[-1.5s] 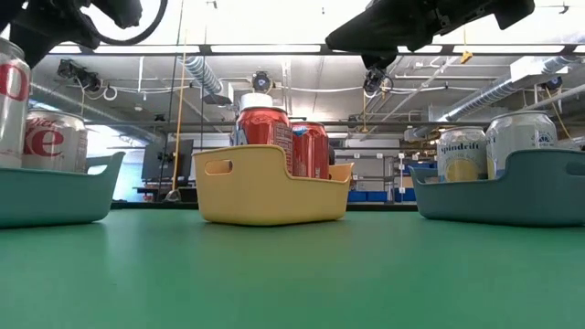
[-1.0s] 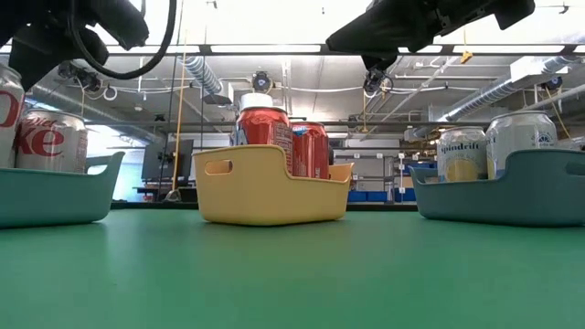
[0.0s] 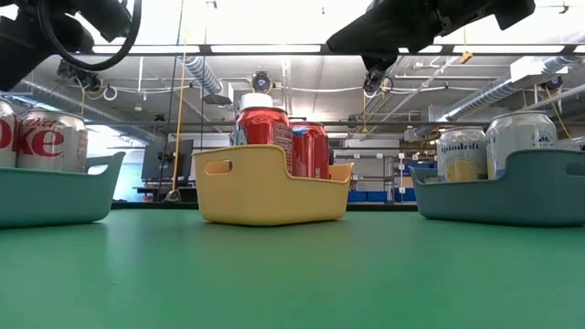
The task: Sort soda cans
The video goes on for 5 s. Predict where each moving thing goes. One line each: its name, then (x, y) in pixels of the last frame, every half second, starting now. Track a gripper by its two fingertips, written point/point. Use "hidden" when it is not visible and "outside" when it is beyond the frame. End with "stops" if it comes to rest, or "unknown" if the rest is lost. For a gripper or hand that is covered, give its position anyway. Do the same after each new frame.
silver Diet Coke can: hidden hidden hidden hidden hidden hidden (226, 73) (129, 30) (70, 87) (66, 148) (51, 152)
robot's left gripper: outside (66, 69)/(37, 51) outside outside (148, 4)/(147, 4) (151, 8)/(151, 8) outside outside outside stops
robot's right gripper: (330, 48)/(330, 48) (314, 51)/(314, 51) (302, 100)/(310, 106) (275, 142)/(299, 145) (268, 163)/(293, 166) (263, 162)/(282, 167) (223, 39)/(239, 62) outside/(153, 18) (30, 41)/(76, 76) (48, 97)/(91, 119) (32, 90)/(91, 119)

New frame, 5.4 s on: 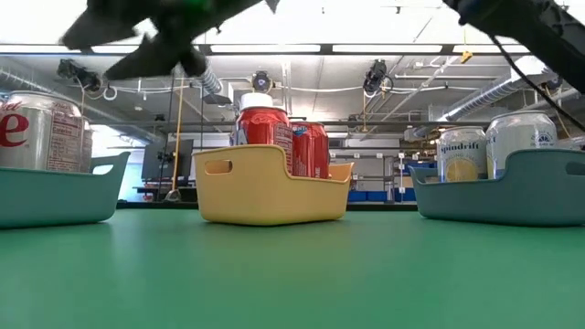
silver Diet Coke can: hidden hidden hidden hidden hidden (20, 151) (84, 156) (77, 156) stops
silver Diet Coke can: (58, 164) (58, 164) (58, 164) (58, 164) (58, 164) hidden (37, 161) stops
silver Diet Coke can: (39, 155) (39, 155) (39, 155) (39, 155) (46, 156) (81, 161) (122, 166) stops
mint green plastic basket: (45, 190) (45, 190) (45, 190) (45, 190) (46, 190) (53, 187) (67, 183) stops
robot's left gripper: outside outside outside outside outside outside (98, 151)/(98, 151) (93, 43)/(93, 43) (27, 115)/(27, 115) (21, 132)/(21, 132) (50, 130)/(50, 130)
robot's right gripper: (66, 48)/(107, 76) (214, 66)/(215, 67) (302, 67)/(302, 67) (337, 45)/(337, 45) (337, 45)/(337, 45) (337, 46)/(337, 46) (345, 55)/(345, 55) (350, 60)/(350, 60) stops

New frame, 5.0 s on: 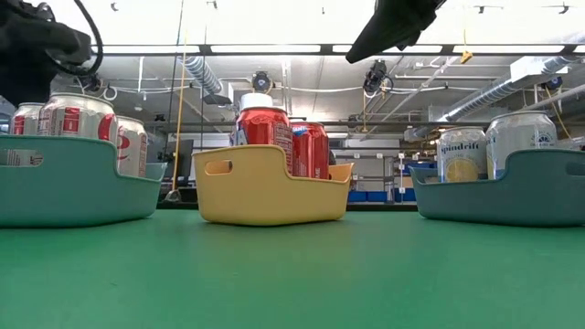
silver Diet Coke can: (77, 156) (77, 156) (77, 156) (77, 156) (70, 153) (69, 153) (70, 153) (78, 152) (87, 152) (94, 152) (94, 152)
silver Diet Coke can: (37, 161) (37, 161) (37, 161) (37, 161) (51, 160) hidden hidden hidden hidden (77, 159) (77, 159)
silver Diet Coke can: (122, 166) (122, 166) (122, 166) (122, 166) (132, 163) (134, 163) (135, 163) (142, 163) (149, 163) (154, 163) (154, 163)
mint green plastic basket: (67, 183) (67, 183) (67, 183) (67, 183) (75, 183) (77, 182) (78, 182) (83, 182) (89, 181) (93, 181) (93, 181)
robot's left gripper: (48, 129)/(48, 129) (61, 132)/(61, 132) (68, 140)/(68, 140) (62, 157)/(62, 157) (88, 169)/(88, 169) (53, 140)/(53, 140) (41, 147)/(41, 147) (55, 149)/(55, 149) (96, 146)/(96, 146) (132, 88)/(132, 88) (138, 77)/(138, 77)
robot's right gripper: (349, 59)/(349, 59) (350, 60)/(350, 60) (352, 62)/(352, 62) (353, 62)/(353, 62) (363, 68)/(363, 68) (366, 67)/(366, 67) (368, 64)/(368, 64) (373, 66)/(373, 66) (313, 41)/(313, 42) (279, 124)/(284, 129) (270, 148)/(277, 150)

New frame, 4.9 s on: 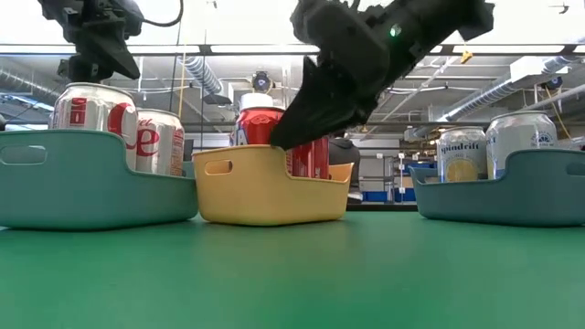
silver Diet Coke can: (94, 152) (94, 152) (94, 152) (94, 152) (94, 152) (94, 152) (101, 151) (111, 149) stops
silver Diet Coke can: (154, 163) (154, 163) (154, 163) (154, 163) (154, 163) (154, 163) (165, 162) (178, 161) stops
mint green plastic basket: (93, 181) (93, 181) (93, 181) (93, 181) (93, 181) (93, 181) (104, 181) (118, 180) stops
yellow plastic basket: (272, 186) (273, 186) (278, 183) (292, 181) stops
red Fanta can: (264, 163) (266, 162) (287, 155) (316, 152) (322, 152) stops
red Fanta can: (306, 168) (307, 168) (319, 166) hidden hidden hidden hidden hidden hidden hidden hidden
red Fanta can: (253, 167) (253, 167) (258, 163) (273, 160) (275, 161) (275, 161) (272, 161) stops
robot's left gripper: (138, 76)/(138, 76) (139, 78)/(139, 78) (136, 75)/(136, 75) (139, 70)/(139, 70) (146, 9)/(146, 9) (121, 91)/(121, 91) (87, 158)/(87, 158) (107, 182)/(107, 182) (117, 153)/(117, 153) (80, 45)/(80, 45) outside
robot's right gripper: (273, 142)/(279, 145) (271, 151)/(273, 152) (304, 152)/(304, 152) (369, 145)/(367, 145) (388, 101)/(369, 111) (416, 161)/(416, 161) (378, 195)/(378, 195) (360, 196)/(360, 196) (349, 188)/(349, 188) stops

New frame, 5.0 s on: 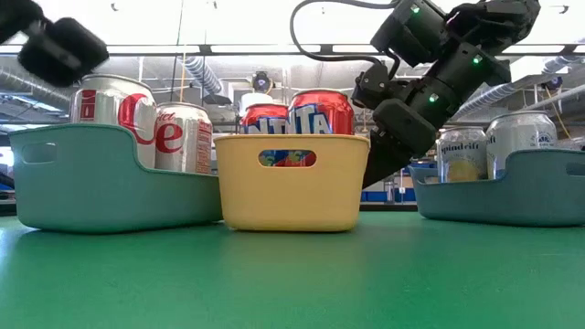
silver Diet Coke can: (112, 149) (117, 150) (157, 156) (186, 160) stops
silver Diet Coke can: (180, 161) (183, 161) (203, 165) (216, 167) stops
mint green plastic basket: (121, 180) (123, 180) (146, 182) (163, 183) stops
dark teal plastic basket: (512, 188) (512, 188) (512, 188) (512, 188) (512, 188) (512, 188) (512, 188) (511, 188) (501, 186) (478, 184) (455, 181)
white Spindrift can: (523, 164) (523, 164) (523, 164) (523, 164) (523, 164) (523, 164) (523, 164) (518, 164) (494, 161) (461, 158) (427, 156)
white Spindrift can: (463, 170) (463, 170) (463, 170) (463, 170) (463, 170) (463, 170) (463, 170) (462, 170) (453, 169) (428, 167) (404, 166)
robot's left gripper: outside (79, 159)/(79, 159) (161, 164)/(161, 164) (213, 146)/(213, 146) (224, 75)/(224, 75) outside outside outside outside stops
robot's right gripper: (352, 189)/(352, 189) (354, 191)/(354, 191) (354, 191)/(354, 191) (355, 192)/(355, 192) (354, 157)/(354, 157) (534, 83)/(512, 91) outside/(583, 113) outside/(579, 168) (538, 170)/(537, 169) (489, 169)/(489, 169) (448, 158)/(448, 158)

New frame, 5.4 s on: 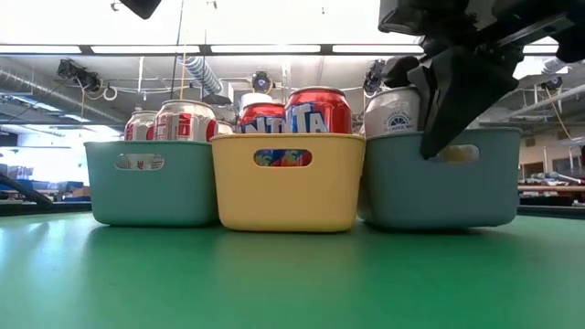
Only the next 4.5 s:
robot's left gripper: outside outside outside outside (251, 4)/(251, 4) (201, 43)/(201, 43) (164, 67)/(164, 67) (157, 79)/(157, 79) (157, 55)/(157, 55) (165, 74)/(165, 74)
robot's right gripper: (423, 154)/(423, 154) (422, 130)/(411, 133) (421, 50)/(415, 52) (406, 39)/(406, 39) (433, 43)/(433, 43) (451, 57)/(451, 57) (456, 84)/(456, 84) (457, 98)/(457, 98) (456, 100)/(456, 100) (457, 104)/(457, 104)

